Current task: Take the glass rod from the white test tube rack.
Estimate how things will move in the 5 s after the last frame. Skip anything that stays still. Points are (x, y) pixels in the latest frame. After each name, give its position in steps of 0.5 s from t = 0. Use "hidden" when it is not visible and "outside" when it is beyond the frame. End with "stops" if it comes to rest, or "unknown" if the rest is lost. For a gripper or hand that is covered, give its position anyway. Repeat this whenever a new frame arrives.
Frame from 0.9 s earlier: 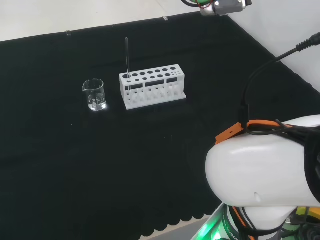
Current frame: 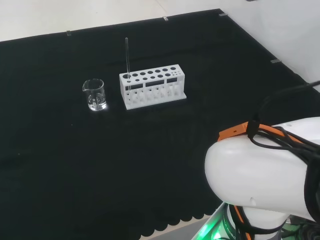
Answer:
robot's hand: outside outside outside outside outside outside outside outside (104, 3) (101, 7) (105, 13)

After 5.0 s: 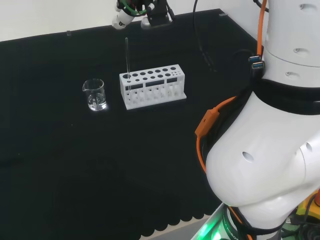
glass rod: (129, 71) (129, 71) (129, 71) (129, 71) (129, 71) (129, 71) (129, 71) (129, 71) (129, 70) (127, 66) (126, 61)
robot's hand: (105, 13) (109, 22) (110, 31) (113, 35) (114, 37) (115, 41) (115, 44) (114, 44) (115, 45) (116, 45) (113, 36)

